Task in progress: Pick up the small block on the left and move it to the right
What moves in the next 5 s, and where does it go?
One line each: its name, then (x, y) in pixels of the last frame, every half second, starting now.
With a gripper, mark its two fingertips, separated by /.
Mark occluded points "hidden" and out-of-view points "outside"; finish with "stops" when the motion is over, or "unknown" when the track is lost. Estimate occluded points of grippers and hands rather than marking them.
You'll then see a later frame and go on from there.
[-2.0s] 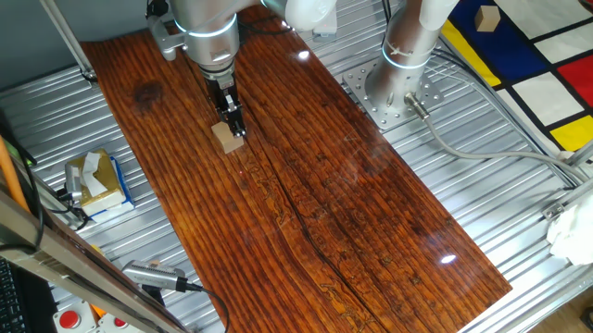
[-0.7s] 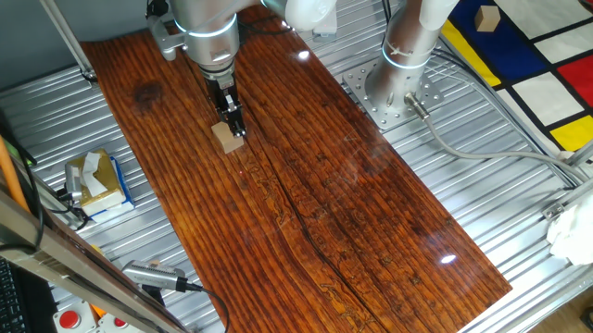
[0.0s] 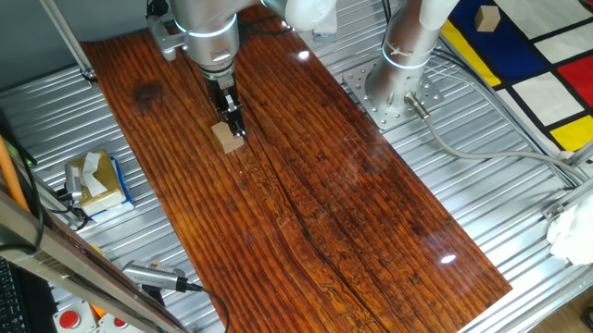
gripper: (236, 134)/(219, 104) (236, 134)/(219, 104) (235, 133)/(221, 107) (230, 128)/(226, 119) (229, 127)/(225, 118) (229, 128)/(225, 119) (229, 128)/(225, 119) (229, 128)/(225, 119) (217, 113)/(213, 106) (220, 115)/(211, 99) (223, 122)/(214, 105)

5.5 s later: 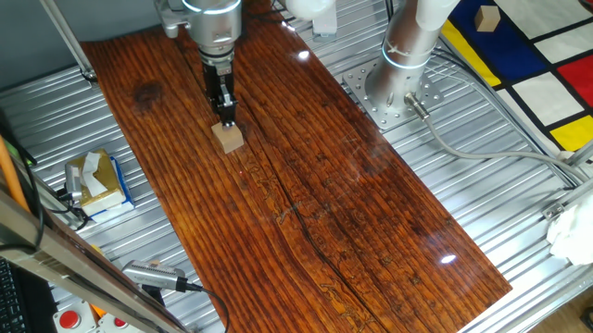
gripper: (226, 127)/(218, 110) (230, 126)/(222, 109) (234, 126)/(226, 108) (233, 123)/(225, 106) (227, 120)/(219, 103) (221, 124)/(209, 103) (216, 130)/(204, 110) (217, 134)/(205, 114) (217, 136)/(206, 117) stops

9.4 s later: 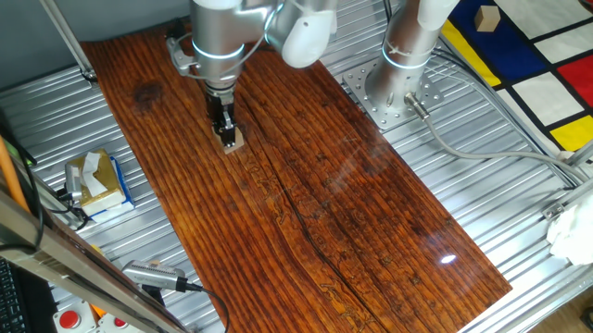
small wooden block: (228, 136) (229, 136) (227, 132) (225, 125) (224, 124) (226, 134) (227, 144) (229, 153) (232, 163) (236, 174) (240, 181)
gripper: (226, 147)/(215, 126) (224, 145)/(216, 128) (223, 142)/(214, 125) (221, 134)/(212, 117) (220, 131)/(211, 113) (217, 140)/(210, 122) (220, 152)/(214, 133) (222, 161)/(215, 141) (224, 171)/(219, 150) (228, 182)/(224, 160) (233, 191)/(229, 169)

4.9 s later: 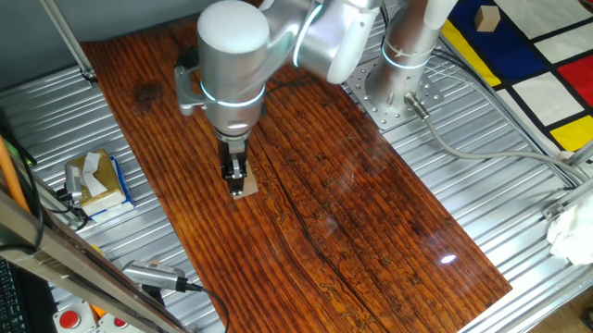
small wooden block: (240, 180) (238, 185) (236, 189) (235, 191) (235, 191) (235, 191) (235, 190) (235, 189) (233, 187) (234, 188) (246, 203)
gripper: (232, 189)/(227, 166) (232, 193)/(227, 171) (228, 200)/(222, 178) (228, 202)/(222, 179) (228, 201)/(222, 178) (229, 200)/(222, 178) (229, 200)/(222, 177) (231, 199)/(220, 178) (233, 198)/(218, 179) (234, 198)/(217, 180) (243, 203)/(227, 184)

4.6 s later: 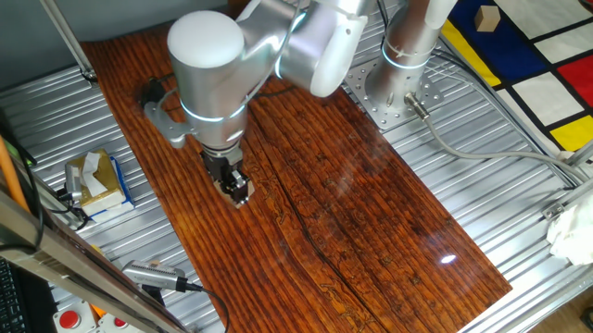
small wooden block: (234, 189) (249, 206) (263, 224) (276, 242) (284, 254) (289, 260) stops
gripper: (234, 199)/(218, 181) (248, 206)/(233, 186) (260, 232)/(248, 209) (270, 251)/(260, 226) (278, 266)/(269, 240) (284, 274)/(275, 248) stops

